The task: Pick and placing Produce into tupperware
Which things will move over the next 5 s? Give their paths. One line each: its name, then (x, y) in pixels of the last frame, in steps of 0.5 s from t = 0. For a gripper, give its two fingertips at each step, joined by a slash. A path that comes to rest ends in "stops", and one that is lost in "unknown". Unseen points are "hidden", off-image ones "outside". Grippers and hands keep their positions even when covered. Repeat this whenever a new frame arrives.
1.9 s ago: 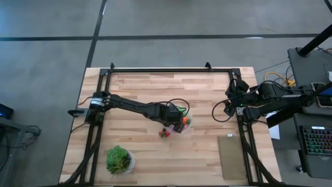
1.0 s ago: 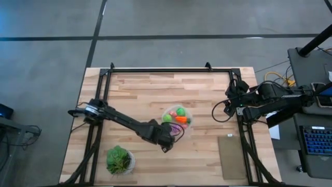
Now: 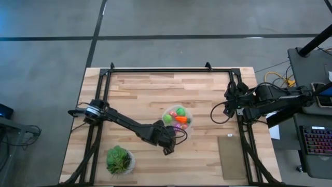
robot's left gripper: (170, 134)/(172, 140) (168, 132)/(170, 138) (167, 133)/(169, 139) (169, 133)/(171, 137) (170, 133)/(172, 137) (171, 134)/(173, 138) (172, 117)/(175, 121) (167, 127)/(171, 133) (156, 138)/(161, 144) (155, 138)/(161, 143) (156, 136)/(162, 139)

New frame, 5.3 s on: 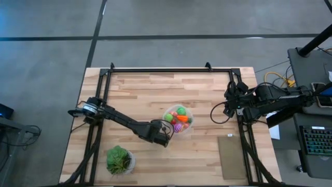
robot's left gripper: (156, 136)/(162, 139) (157, 136)/(161, 138) (157, 137)/(161, 138) (171, 123)/(174, 124) (173, 113)/(176, 115) (176, 114)/(182, 117) (165, 128)/(171, 133) (160, 129)/(165, 134) (162, 127)/(167, 131) (163, 126)/(168, 130) (160, 124)/(166, 127)

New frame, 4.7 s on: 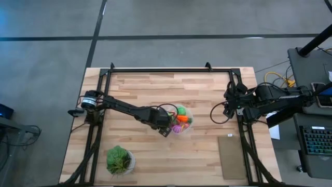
robot's left gripper: (160, 125)/(165, 129) (162, 123)/(167, 127) (162, 124)/(166, 129) (165, 124)/(169, 129) (165, 127)/(168, 129) (165, 128)/(167, 131) (167, 129)/(169, 130) (173, 126)/(174, 128) (179, 115)/(181, 117) (179, 115)/(183, 120) (178, 106)/(182, 112)

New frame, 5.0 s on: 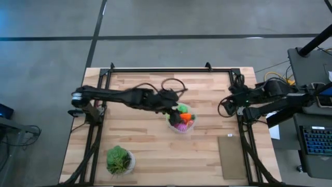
robot's left gripper: (178, 105)/(182, 111) (168, 111)/(168, 119) (149, 121)/(145, 127) (130, 106)/(126, 113) (124, 105)/(121, 112) stops
robot's right gripper: (221, 104)/(226, 99) (225, 98)/(227, 93) (208, 110)/(208, 104) (222, 102)/(221, 96) (233, 99)/(232, 93) (220, 107)/(219, 100) (211, 115)/(210, 108) (209, 114)/(208, 106) stops

